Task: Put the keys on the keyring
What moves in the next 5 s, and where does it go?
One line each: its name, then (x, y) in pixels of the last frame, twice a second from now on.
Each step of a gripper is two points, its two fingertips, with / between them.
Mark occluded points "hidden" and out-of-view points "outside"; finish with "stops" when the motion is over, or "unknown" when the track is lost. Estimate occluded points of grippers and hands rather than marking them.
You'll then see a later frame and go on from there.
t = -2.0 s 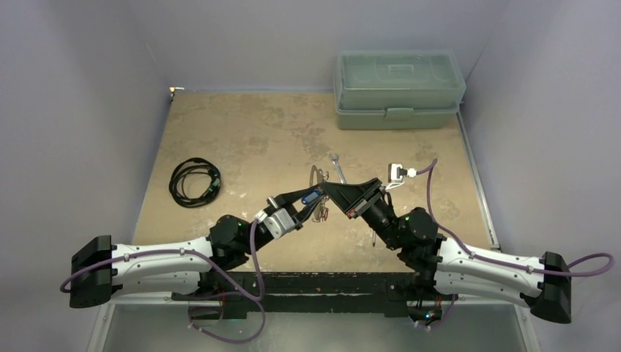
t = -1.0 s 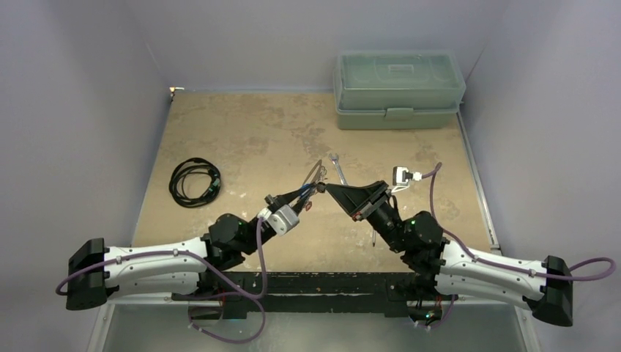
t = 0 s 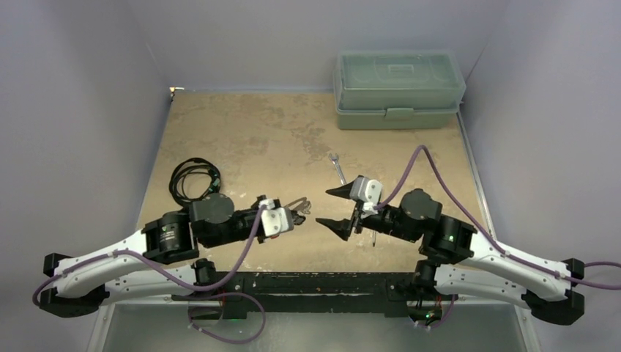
metal keyring plate: (291, 209) (296, 231) (296, 239) (299, 240) (299, 239) (298, 238) (296, 238) (294, 240) (295, 245) (298, 248) (296, 239)
key with red tag: (275, 235) (283, 251) (285, 253) (286, 254) (288, 254) (289, 254) (291, 253) (292, 253) (295, 257) (302, 259) (296, 249)
key with black tag: (300, 218) (313, 240) (315, 247) (312, 248) (315, 248) (315, 246) (317, 245) (319, 245) (321, 247) (322, 246) (319, 240)
robot's left gripper: (299, 213)/(299, 214) (305, 239)/(305, 240) (306, 238)/(306, 240) (307, 240)/(307, 241) (308, 240)/(308, 241) (307, 240)/(307, 242) (307, 238)/(307, 242) (300, 216)/(301, 239) (309, 229)/(308, 240) (310, 231)/(309, 242) (304, 216)/(304, 236)
robot's right gripper: (316, 217)/(325, 191) (312, 232)/(314, 211) (308, 241)/(308, 233) (307, 244)/(306, 233) (307, 238)/(307, 232) (306, 238)/(306, 233) (306, 237)/(306, 236) (312, 233)/(312, 233) (313, 237)/(313, 236) (312, 235)/(312, 235) (310, 231)/(310, 230)

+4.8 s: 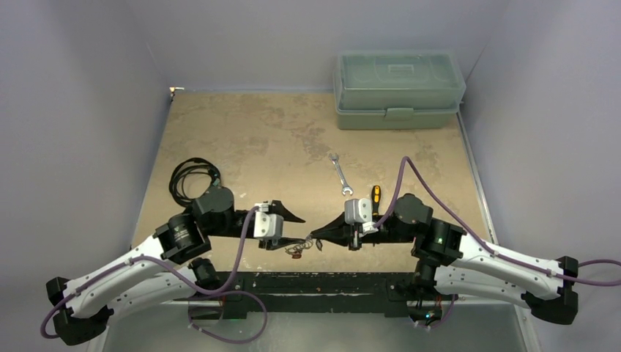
metal keyring plate: (297, 244) (294, 230) (292, 221) (291, 219) (290, 218) (292, 219) stops
key with red tag: (297, 254) (294, 239) (292, 229) (290, 229) (289, 229) (285, 232) (280, 235) (280, 236) (281, 236) (286, 236) (291, 235)
key with blue tag: (309, 239) (307, 224) (306, 215) hidden hidden hidden hidden hidden hidden hidden hidden
key with black tag: (319, 244) (318, 233) (317, 225) (315, 225) (313, 225) (310, 227) (307, 231) (307, 232) (307, 232) (310, 229) (314, 227)
robot's left gripper: (306, 223)/(305, 240) (306, 212)/(307, 229) (307, 206)/(309, 228) (309, 210)/(309, 215) (308, 211)/(309, 214) (306, 215)/(306, 218) (302, 220)/(302, 222) (303, 220)/(303, 223) (303, 221)/(303, 223) (299, 208)/(301, 227) (302, 202)/(304, 231)
robot's right gripper: (311, 233)/(311, 233) (311, 220)/(311, 219) (309, 211)/(309, 211) (305, 209)/(305, 209) (303, 211)/(303, 211) (302, 224)/(305, 208) (297, 223)/(299, 202) (298, 225)/(299, 214) (298, 216)/(299, 214) (303, 217)/(303, 217) (308, 213)/(308, 213)

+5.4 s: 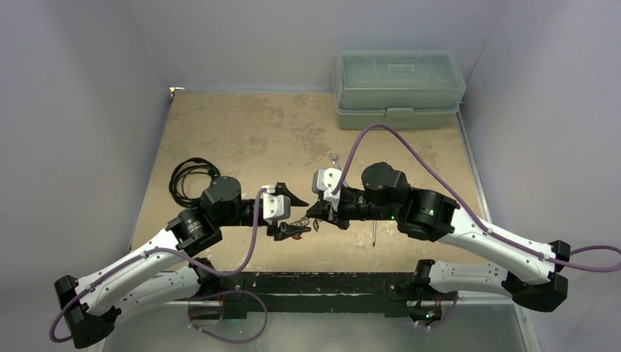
metal keyring plate: (295, 223) (296, 218) (296, 213) (294, 206) (293, 204) (295, 209) (296, 216) (296, 216) (295, 214) (292, 209) (286, 199)
key with red tag: (296, 234) (294, 231) (289, 227) (282, 222) (280, 221) (282, 225) (282, 229) (282, 229) (282, 228) (278, 224) (275, 216)
key with black tag: (316, 225) (315, 223) (313, 220) (310, 213) (306, 213) (307, 217) (309, 222) (308, 223) (308, 222) (305, 215) (300, 205)
robot's left gripper: (310, 206)/(311, 228) (312, 217)/(312, 219) (307, 210)/(307, 213) (301, 203)/(302, 205) (296, 199)/(297, 202) (300, 210)/(300, 213) (302, 216)/(302, 219) (302, 215)/(302, 218) (301, 214)/(302, 217) (298, 209)/(299, 212) (292, 197)/(293, 200)
robot's right gripper: (307, 212)/(307, 211) (305, 210)/(305, 210) (308, 199)/(308, 199) (307, 190)/(308, 190) (302, 194)/(316, 185) (313, 188)/(331, 164) (302, 208)/(307, 190) (302, 207)/(303, 200) (302, 205)/(302, 205) (300, 197)/(300, 197) (299, 184)/(299, 184)

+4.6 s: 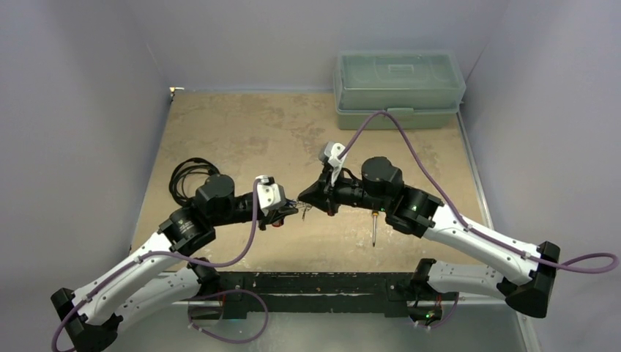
metal keyring plate: (291, 207) (284, 196) (274, 182) (279, 186) (290, 197) (292, 198) (292, 198) (292, 195) (288, 193) (282, 185) (274, 170)
key with red tag: (278, 223) (274, 213) (264, 200) (268, 204) (276, 213) (278, 214) (278, 214) (277, 210) (274, 209) (269, 204) (266, 192)
key with blue tag: (293, 203) (287, 193) (276, 177) (280, 181) (290, 191) (292, 194) (292, 194) (292, 191) (288, 189) (281, 181) (273, 163)
key with black tag: (304, 213) (299, 202) (283, 188) (297, 188) (304, 203) (304, 205) (305, 204) (305, 201) (304, 200) (295, 190) (282, 171)
robot's left gripper: (297, 206)/(298, 209) (289, 193)/(290, 195) (277, 179)/(278, 181) (282, 184)/(284, 186) (294, 195)/(295, 198) (296, 198)/(297, 201) (296, 198)/(296, 201) (295, 193)/(296, 196) (292, 192)/(293, 195) (284, 181)/(285, 184) (275, 164)/(277, 166)
robot's right gripper: (300, 194)/(300, 194) (298, 180)/(298, 180) (285, 165)/(286, 164) (298, 156)/(314, 136) (292, 182)/(296, 165) (294, 186)/(296, 173) (293, 187)/(293, 187) (296, 182)/(296, 182) (295, 180)/(295, 180) (289, 165)/(289, 164) (282, 151)/(283, 150)

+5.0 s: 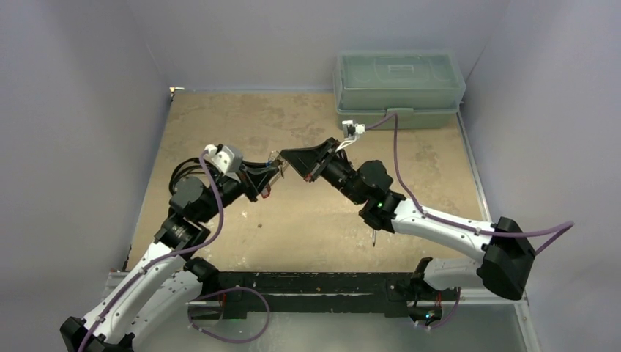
metal keyring plate: (274, 170) (277, 175) (287, 191) (289, 197) (289, 197) (288, 198) (284, 199) (275, 196) (272, 192) (273, 188) (269, 180)
key with red tag: (266, 192) (266, 198) (273, 210) (275, 210) (275, 213) (273, 214) (269, 216) (264, 214) (261, 211) (261, 206) hidden
key with blue tag: (273, 163) (279, 172) (287, 188) (289, 192) (289, 192) (287, 194) (283, 195) (276, 191) (273, 188) stops
key with black tag: (282, 171) (288, 180) (297, 200) (302, 201) (304, 202) (302, 204) (297, 203) (290, 202) stops
robot's left gripper: (275, 164)/(277, 166) (279, 173)/(281, 175) (289, 193)/(290, 195) (290, 195)/(291, 197) (290, 196)/(291, 198) (289, 199)/(290, 201) (285, 199)/(286, 201) (278, 193)/(280, 195) (274, 185)/(276, 187) (277, 184)/(278, 187) (278, 181)/(279, 184)
robot's right gripper: (282, 150)/(282, 150) (300, 144)/(311, 129) (299, 178)/(304, 162) (295, 186)/(299, 170) (293, 183)/(294, 178) (290, 186)/(291, 181) (286, 187)/(286, 187) (285, 182)/(286, 182) (295, 181)/(318, 172) (301, 182)/(318, 186) (294, 168)/(306, 182)

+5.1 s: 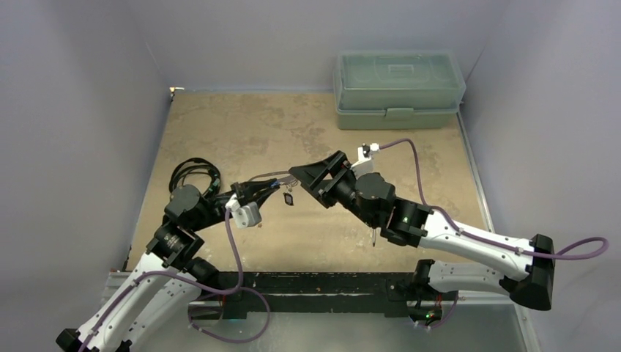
metal keyring plate: (269, 179) (267, 177) (276, 174) (296, 174) (314, 190) (331, 218) (327, 210) (325, 190) (330, 181) (334, 184) (338, 182)
key with red tag: hidden hidden (270, 201) (296, 197) (318, 213) (340, 227) (317, 222) (318, 192) (324, 174) (331, 176) hidden
key with blue tag: (276, 185) (275, 187) (280, 188) (319, 200) (323, 198) hidden (322, 198) (324, 185) (326, 171) (330, 174) hidden
key with black tag: (288, 198) (290, 203) (301, 202) (324, 191) (332, 196) hidden (335, 203) (332, 185) (328, 171) (331, 174) hidden
robot's left gripper: (278, 181)/(280, 184) (278, 183)/(279, 186) (271, 174)/(281, 208) (279, 173)/(290, 210) (274, 151)/(288, 189) (300, 168)/(304, 195) (298, 180)/(303, 207) (303, 175)/(317, 205) (318, 184)/(331, 219) (335, 189)/(343, 205) (338, 188)/(338, 189)
robot's right gripper: (292, 169)/(302, 182) (289, 175)/(290, 176) (303, 171)/(303, 171) (325, 165)/(325, 165) (337, 173)/(337, 173) (342, 183)/(342, 183) (333, 172)/(333, 172) (332, 161)/(332, 161) (334, 159)/(334, 159) (335, 158)/(335, 158) (342, 156)/(342, 156)

